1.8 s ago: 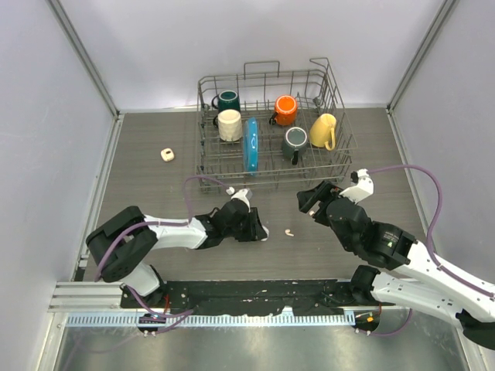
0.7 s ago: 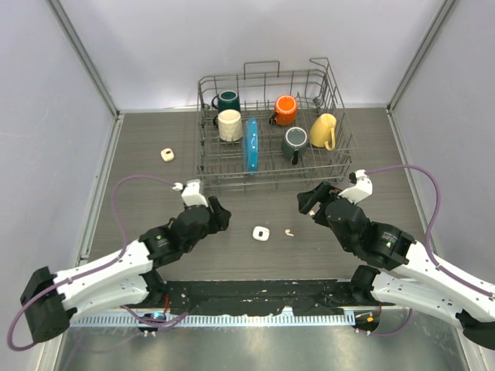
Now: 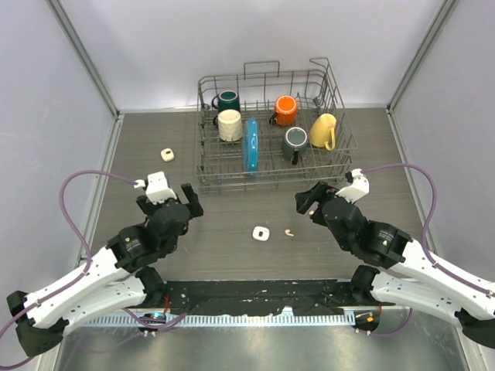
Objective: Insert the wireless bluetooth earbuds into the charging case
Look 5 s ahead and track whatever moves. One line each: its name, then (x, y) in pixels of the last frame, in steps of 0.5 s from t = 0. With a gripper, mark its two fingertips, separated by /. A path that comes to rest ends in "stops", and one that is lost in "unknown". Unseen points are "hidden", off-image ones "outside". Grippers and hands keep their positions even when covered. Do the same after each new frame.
robot's left gripper: (165, 201)/(195, 193) (141, 188)/(169, 177) (129, 176)/(155, 161) (134, 175)/(160, 162) (135, 167)/(159, 155) (152, 156)/(172, 146) (157, 159)/(176, 150) (159, 160)/(175, 153) (160, 160)/(173, 155) (163, 162)/(173, 159) (157, 159)/(168, 154)

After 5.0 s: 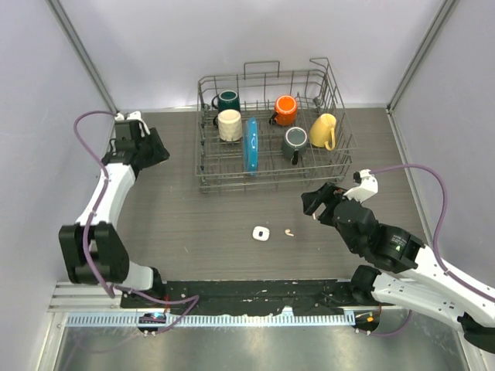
beige charging case: (161, 157) (161, 150) (172, 151) (197, 164) (241, 196) (257, 208) (259, 209) (261, 209) (268, 204) (279, 198) (288, 195)
robot's left gripper: (156, 159)/(168, 154) (154, 156)/(166, 153) (171, 155)/(182, 158) (195, 162)/(203, 171) (240, 192)/(246, 205) (255, 202)/(261, 217) (257, 200)/(263, 215) (260, 201)/(266, 216) (261, 197)/(270, 217) (247, 185)/(268, 209) (252, 175)/(266, 185)
robot's right gripper: (303, 195)/(326, 202) (302, 196)/(324, 202) (301, 196)/(322, 203) (297, 197)/(319, 203) (275, 195)/(295, 197) (263, 202)/(279, 200) (259, 206)/(271, 204) (260, 206)/(266, 205) (263, 205)/(269, 204) (281, 197)/(287, 196) (288, 195)/(293, 195)

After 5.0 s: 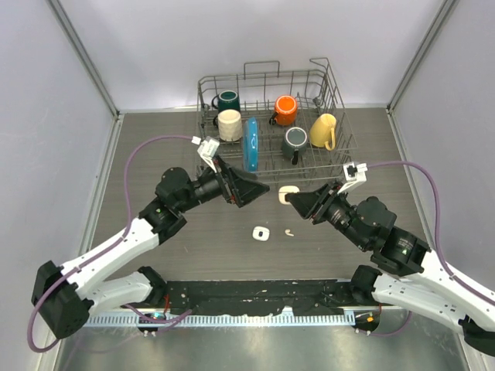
beige charging case: (289, 195) (282, 195) (281, 195) (282, 193) (284, 192) (285, 191) (282, 189) (271, 190) (265, 191) stops
robot's left gripper: (256, 176)/(268, 185) (272, 180)/(275, 187) (277, 184)/(277, 190) (282, 193)/(282, 197) (284, 195)/(283, 197) (283, 195)/(283, 197) (282, 193)/(282, 195) (266, 189)/(268, 193) (262, 194)/(266, 200) stops
robot's right gripper: (287, 195)/(292, 194) (279, 195)/(284, 194) (280, 195)/(284, 194) (281, 193)/(285, 192) (283, 193)/(287, 192) (283, 192)/(286, 191) (278, 194)/(289, 191) (287, 182)/(299, 185) (277, 183)/(290, 192) (275, 179)/(286, 192) (264, 182)/(270, 196)

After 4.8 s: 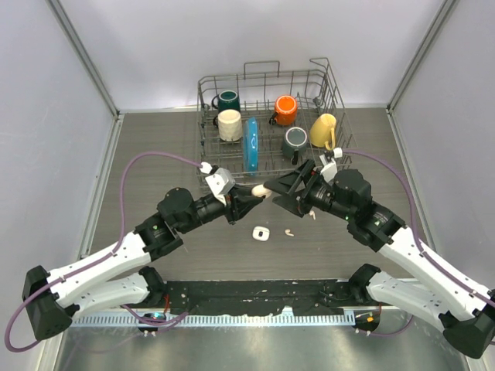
beige charging case: (262, 191) (263, 191) (264, 192) (263, 192) (261, 192) (261, 192) (261, 192) (261, 192) (258, 195) (260, 199) (263, 201)
robot's left gripper: (258, 192)/(262, 198) (260, 194)/(264, 200) (261, 192)/(265, 198) (261, 190)/(269, 201) (260, 190)/(267, 202) (261, 187)/(268, 200) (265, 188)/(271, 197) (266, 188)/(271, 195) (263, 193)/(266, 200) (264, 196)/(267, 203) (270, 199)/(272, 206)
robot's right gripper: (266, 184)/(274, 198) (263, 184)/(268, 197) (264, 185)/(266, 195) (263, 185)/(265, 194) (263, 185)/(264, 194) (263, 185)/(264, 194) (262, 185)/(263, 195) (263, 186)/(263, 195) (275, 183)/(280, 192) (271, 194)/(282, 194) (269, 201)/(278, 199)

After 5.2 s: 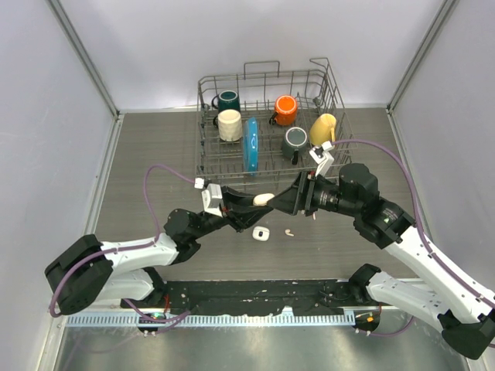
beige charging case: (264, 200) (265, 201) (265, 203) (259, 205) (252, 206) (248, 207) stops
robot's left gripper: (270, 199)/(272, 206) (272, 199)/(274, 206) (273, 206)/(275, 214) (266, 205)/(268, 214) (256, 207)/(258, 215) stops
robot's right gripper: (269, 203)/(278, 201) (269, 202)/(278, 201) (265, 195)/(273, 195) (276, 185)/(287, 185) (310, 198)/(326, 200) (313, 218)/(329, 219) (310, 215)/(325, 216) (308, 211)/(320, 213) (309, 212)/(316, 214) (310, 215)/(315, 217) (311, 221)/(319, 225)

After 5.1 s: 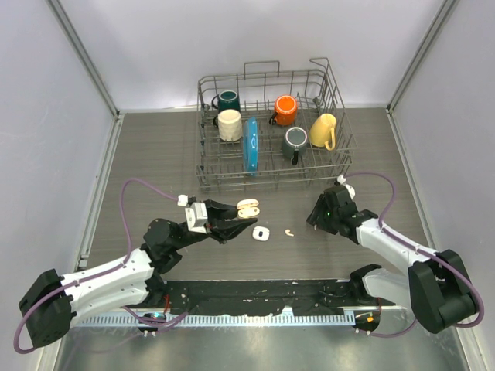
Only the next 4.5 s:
robot's right gripper: (309, 220)/(320, 225) (311, 218)/(325, 220) (310, 223)/(321, 224) (310, 223)/(319, 224) (312, 223)/(317, 224) (308, 220)/(320, 224) (311, 214)/(327, 217) (306, 208)/(330, 211) (308, 211)/(328, 212) (310, 216)/(323, 216)

